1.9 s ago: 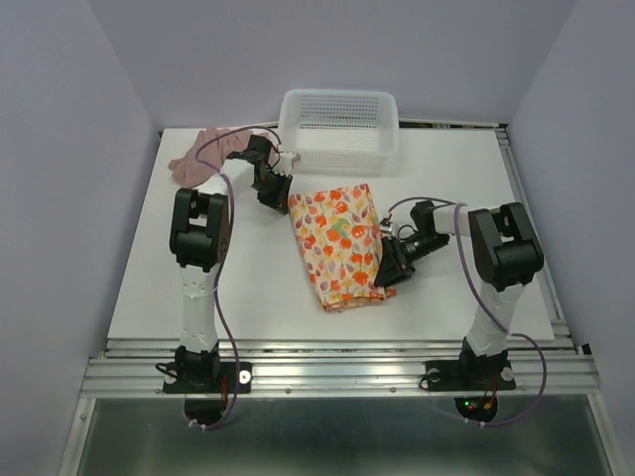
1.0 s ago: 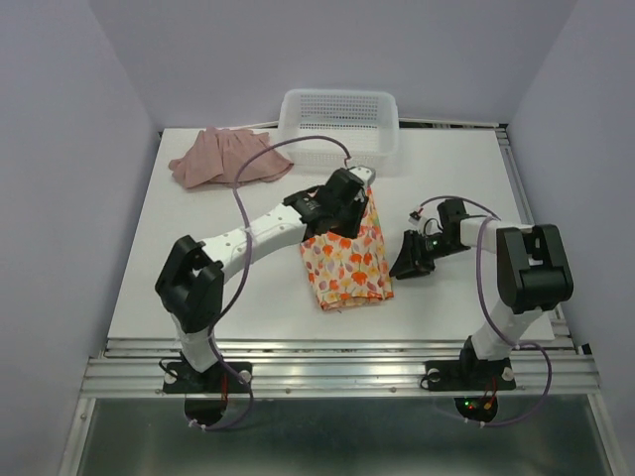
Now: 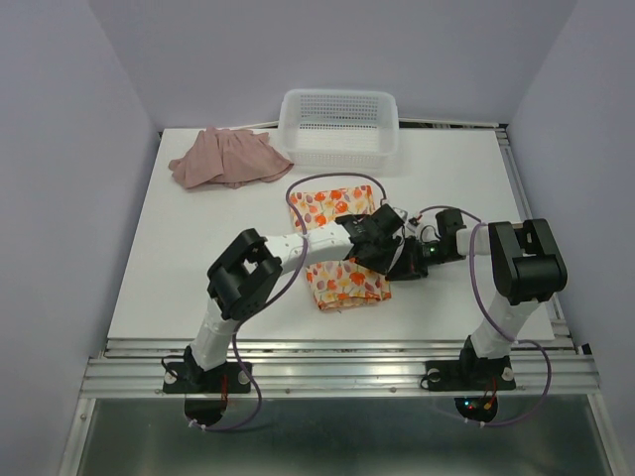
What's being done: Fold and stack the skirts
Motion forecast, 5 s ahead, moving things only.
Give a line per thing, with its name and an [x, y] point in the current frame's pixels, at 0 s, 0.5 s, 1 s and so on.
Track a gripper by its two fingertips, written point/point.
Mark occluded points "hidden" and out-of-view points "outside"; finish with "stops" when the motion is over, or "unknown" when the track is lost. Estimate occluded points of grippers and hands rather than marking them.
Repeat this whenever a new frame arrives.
robot's left gripper: [374, 268]/[386, 273] [371, 266]/[378, 269] [377, 267]/[377, 267] [383, 262]/[383, 262] [370, 243]/[387, 251] [330, 249]/[337, 249] [330, 280]/[335, 275] [332, 248]/[337, 247] [321, 207]/[326, 206] [311, 181]/[319, 181] [284, 216]/[302, 218]
robot's right gripper: [385, 278]/[385, 278] [385, 279]/[385, 279] [385, 279]/[385, 279] [385, 279]/[385, 279] [387, 272]/[393, 274] [363, 267]/[367, 267] [359, 298]/[364, 302] [359, 287]/[365, 290] [345, 223]/[350, 225] [349, 221]/[354, 224] [367, 221]/[377, 223]

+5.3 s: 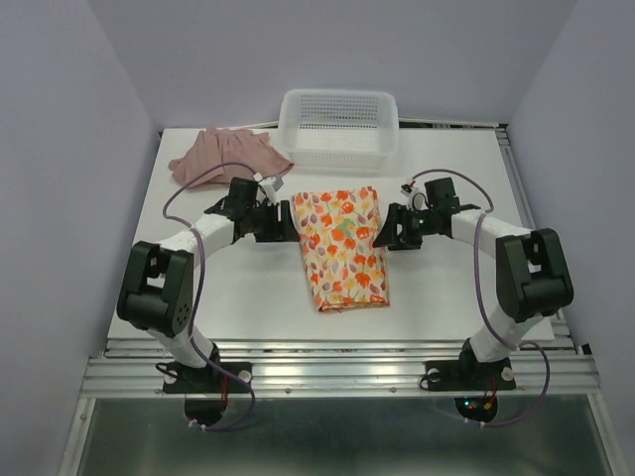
orange floral skirt: [342, 246] [343, 244] [344, 246] [344, 247] [344, 247] [342, 248] [342, 257] [345, 274] [345, 267] [344, 261] [349, 262]
robot's left gripper: [284, 239]/[299, 238] [303, 231]/[303, 231] [281, 210]/[298, 218] [314, 273]/[314, 300] [322, 290]/[317, 312] [324, 292]/[323, 294] [329, 302]/[329, 302] [333, 314]/[333, 314] [335, 301]/[335, 301] [339, 271]/[339, 271] [337, 284]/[337, 284]
robot's right gripper: [373, 244]/[387, 247] [373, 256]/[378, 258] [368, 261]/[376, 267] [377, 253]/[392, 254] [354, 264]/[360, 265] [351, 273]/[356, 275] [345, 247]/[353, 248] [342, 254]/[349, 257] [346, 278]/[351, 283] [348, 284]/[355, 286] [339, 226]/[350, 224]

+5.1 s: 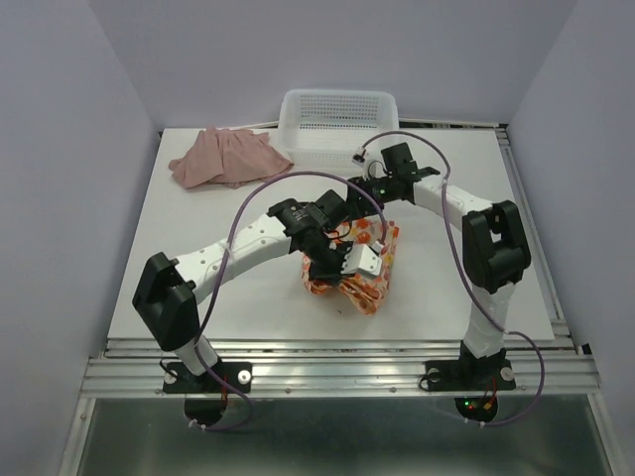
orange floral skirt: [350, 263] [349, 264] [346, 266] [344, 266] [341, 265] [337, 268] [337, 268] [337, 268] [337, 267] [334, 266] [337, 261]
robot's left gripper: [337, 285]/[337, 285] [336, 286]/[336, 286] [339, 257]/[339, 257] [337, 248]/[337, 248] [341, 238]/[340, 239] [337, 206]/[337, 224] [314, 220]/[321, 231] [319, 230]/[327, 236] [326, 236]/[326, 236] stops
robot's right gripper: [339, 221]/[351, 218] [351, 233]/[355, 231] [350, 243]/[353, 242] [349, 243]/[352, 242] [349, 243]/[352, 243] [349, 244]/[352, 243] [349, 244]/[352, 244] [349, 245]/[352, 244] [349, 246]/[352, 245] [349, 246]/[351, 246] [350, 224]/[360, 222]

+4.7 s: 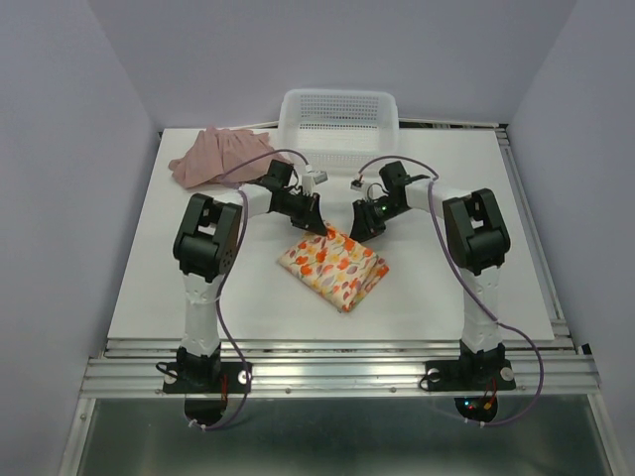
orange floral skirt: [333, 266] [339, 258] [341, 250] [341, 247] [342, 246] [346, 245] stops
robot's left gripper: [327, 233]/[327, 233] [329, 227]/[329, 227] [331, 219]/[331, 219] [311, 212]/[317, 214] [321, 259]/[324, 258] [302, 220]/[314, 225] [242, 190]/[267, 192] [226, 196]/[254, 191] [237, 214]/[265, 211] [263, 225]/[286, 225] [266, 226]/[289, 227]
robot's right gripper: [348, 244]/[351, 244] [361, 213]/[371, 210] [340, 256]/[345, 261] [341, 263]/[345, 269] [342, 263]/[348, 268] [351, 266]/[357, 267] [344, 203]/[357, 201] [310, 211]/[328, 207] [318, 214]/[330, 211] [317, 216]/[322, 215] [311, 213]/[328, 208]

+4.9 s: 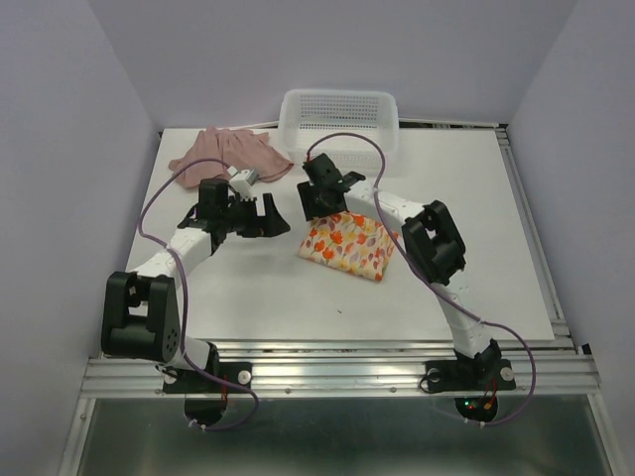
orange floral skirt: [347, 243] [347, 243] [346, 242] [344, 241] [349, 239] [347, 237] [347, 234] [325, 220] [289, 200] [257, 162] [256, 142]
robot's left gripper: [267, 227]/[289, 227] [264, 225]/[287, 225] [268, 230]/[289, 230] [285, 237]/[303, 235] [307, 237]/[321, 234] [311, 235]/[324, 229] [322, 233]/[332, 228] [314, 221]/[314, 221] [268, 196]/[268, 196] [244, 152]/[244, 152] [244, 122]/[244, 122]
robot's right gripper: [310, 216]/[328, 211] [309, 206]/[323, 202] [315, 208]/[315, 208] [311, 208]/[311, 208] [319, 202]/[319, 202] [317, 201]/[317, 201] [318, 195]/[318, 195] [308, 183]/[333, 189] [347, 161]/[373, 168] [343, 170]/[369, 176] [343, 171]/[369, 176]

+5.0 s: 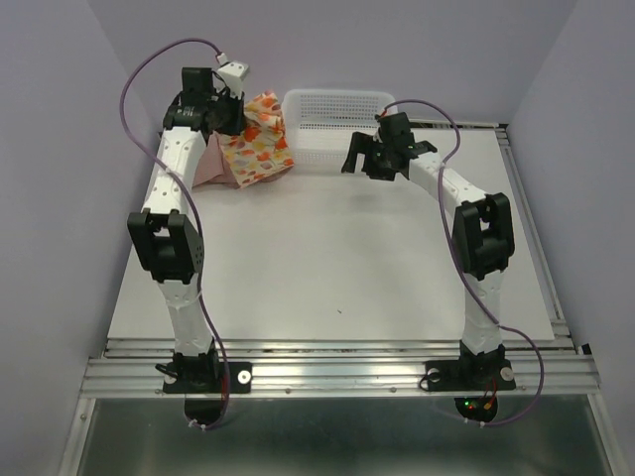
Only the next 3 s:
orange floral skirt: [256, 142] [247, 124] [233, 142] [227, 151] [222, 153] stops
robot's left gripper: [244, 124]/[244, 125] [239, 115]/[239, 115] [218, 142]/[218, 142] [201, 155]/[209, 152] [178, 150]/[205, 150] [148, 79]/[185, 84] [229, 157]/[262, 172]
robot's right gripper: [343, 171]/[369, 176] [345, 177]/[371, 182] [344, 178]/[370, 183] [344, 179]/[369, 184] [344, 179]/[370, 184] [368, 162]/[396, 161] [406, 210]/[435, 207]

